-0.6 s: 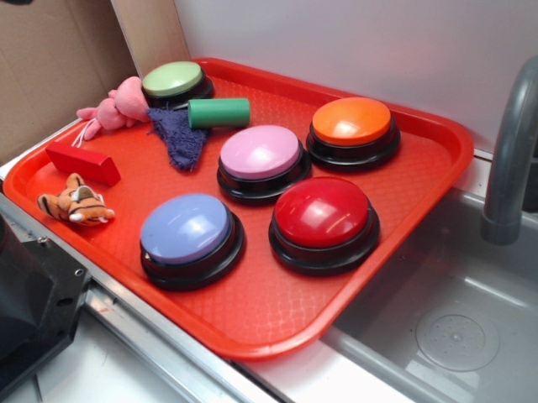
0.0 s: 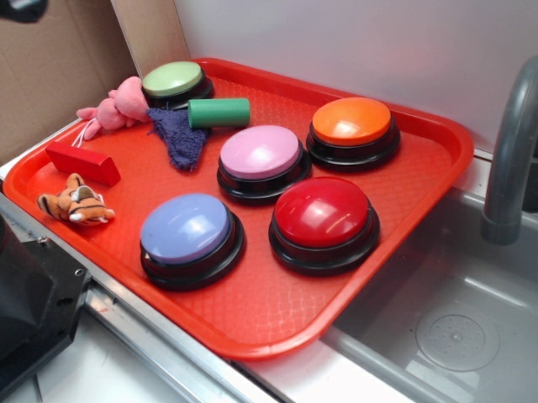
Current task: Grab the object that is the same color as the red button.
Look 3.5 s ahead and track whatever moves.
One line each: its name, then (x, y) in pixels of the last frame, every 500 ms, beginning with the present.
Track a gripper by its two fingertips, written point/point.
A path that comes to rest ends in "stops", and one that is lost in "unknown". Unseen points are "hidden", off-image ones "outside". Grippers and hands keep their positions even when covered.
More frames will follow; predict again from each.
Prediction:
red rectangular block: (83, 163) (83, 163) (83, 163) (81, 161) (77, 158) (73, 154) (69, 106) (93, 85)
robot's right gripper: outside/(33, 18) (3, 76)/(69, 61) (9, 119)/(72, 94) (36, 162)/(93, 137) (57, 178)/(108, 155) (67, 170)/(96, 158) (69, 100)/(99, 94) (113, 85)/(140, 83)

